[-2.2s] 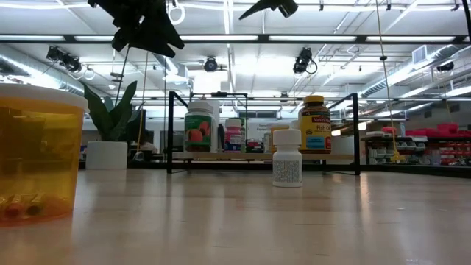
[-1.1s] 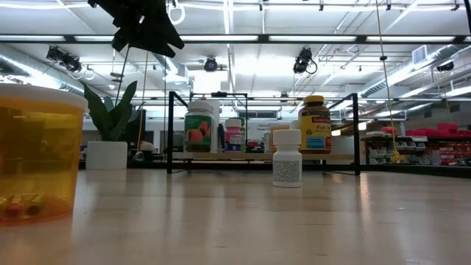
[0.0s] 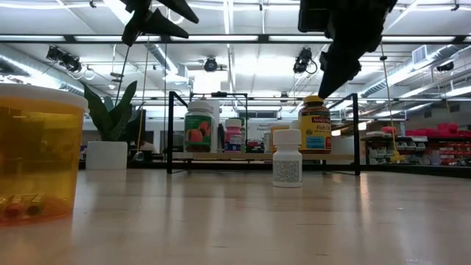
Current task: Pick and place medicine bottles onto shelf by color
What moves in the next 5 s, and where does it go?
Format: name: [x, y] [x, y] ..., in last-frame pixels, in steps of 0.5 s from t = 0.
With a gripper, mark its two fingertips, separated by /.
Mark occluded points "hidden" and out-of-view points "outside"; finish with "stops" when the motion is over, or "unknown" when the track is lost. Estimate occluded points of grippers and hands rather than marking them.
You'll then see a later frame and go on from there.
robot's left gripper: [188, 36]/[197, 23] [188, 37]/[197, 23] [167, 6]/outside [137, 40]/[139, 24] [123, 21]/[123, 5] [116, 23]/[114, 7] stops
robot's right gripper: [326, 83]/[322, 97] [290, 53]/[290, 73] [299, 24]/[299, 47] [258, 42]/[263, 55] [237, 62]/[246, 70] [243, 90]/[251, 95] [259, 118]/[265, 120] [278, 117]/[282, 118] [283, 116]/[285, 117] [290, 127]/[292, 126] [288, 124]/[290, 123]

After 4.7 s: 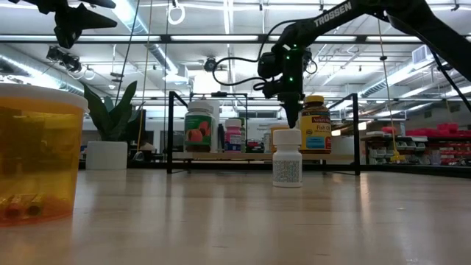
robot's right gripper: [291, 127]/[293, 126] [286, 116]/[287, 116] [293, 111]/[292, 113] [295, 112]/[295, 113] [295, 112]/[296, 113] [295, 106]/[296, 108] [278, 91]/[285, 96] [289, 105]/[296, 107] [297, 113]/[307, 113] [276, 111]/[287, 113] [276, 114]/[287, 115]

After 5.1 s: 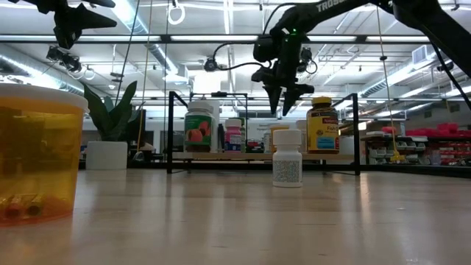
orange vial with white lid: [280, 139] [280, 139] [280, 139] [284, 139] [289, 139] [293, 139] stops
white bottle with printed label: [274, 139] [274, 139] [274, 139] [277, 139] [281, 139] stops
robot's right gripper: [272, 113]/[283, 115] [259, 112]/[268, 113] [261, 122]/[267, 121] [275, 125]/[279, 122] [260, 110]/[263, 111] [275, 130]/[274, 129] [249, 118]/[251, 118] [248, 120]/[251, 120] [245, 128]/[249, 126] [241, 126]/[245, 125] [245, 130]/[249, 131]

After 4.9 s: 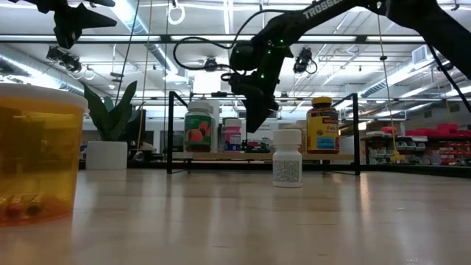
small white pill bottle: [287, 158] [287, 158] [287, 158] [287, 158] [287, 158] [287, 158] [285, 156] [273, 142] [255, 117] [256, 119] [254, 130]
robot's left gripper: [116, 23]/[114, 5] [116, 23]/[114, 6] [116, 23]/[114, 6] [115, 27]/[113, 10] [114, 30]/[112, 14] stops
robot's right gripper: [248, 131]/[252, 132] [236, 126]/[240, 128] [239, 118]/[244, 123] [242, 104]/[245, 110] [269, 106]/[275, 117] [286, 130]/[287, 140] [284, 160]/[284, 164] [265, 142]/[267, 146] [248, 114]/[251, 118] [253, 110]/[257, 113] [248, 129]/[252, 131]

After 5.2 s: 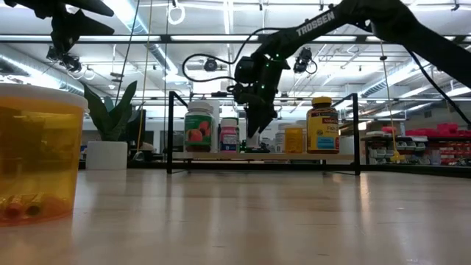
robot's left gripper: [114, 31]/[113, 15] [114, 31]/[113, 15] [114, 32]/[113, 15] [115, 33]/[115, 16] [108, 31]/[110, 10] [97, 27]/[97, 4] [92, 27]/[89, 2] [85, 34]/[82, 9] [86, 43]/[84, 19] [90, 43]/[89, 20] [92, 44]/[92, 22]
robot's right gripper: [249, 135]/[253, 137] [251, 143]/[255, 145] [252, 130]/[258, 133] [227, 74]/[235, 85] [175, 7]/[183, 32] outside/[161, 9] outside outside outside/[90, 62] [55, 64]/[93, 102] [52, 85]/[82, 112]

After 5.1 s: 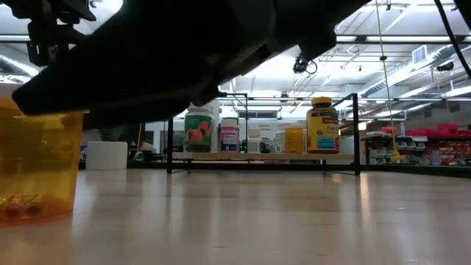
orange vial with white lid: [35, 154] [35, 154] [35, 154] [78, 122] [133, 108] [195, 104] [257, 101] [257, 118] [259, 129] [262, 134] [261, 136]
robot's left gripper: [93, 44]/[93, 22] [93, 44]/[93, 21] [93, 44]/[92, 22] [93, 44]/[93, 22] [93, 44]/[93, 22] [94, 42]/[94, 20] [103, 36]/[104, 13] stops
robot's right gripper: [33, 93]/[70, 118] outside/[22, 126] outside/[27, 136] [2, 93]/[42, 118] [130, 86]/[143, 97] [225, 92]/[230, 100] [245, 92]/[256, 96] [243, 118]/[257, 121] [250, 124]/[265, 127] [250, 130]/[265, 132] [249, 132]/[265, 135]

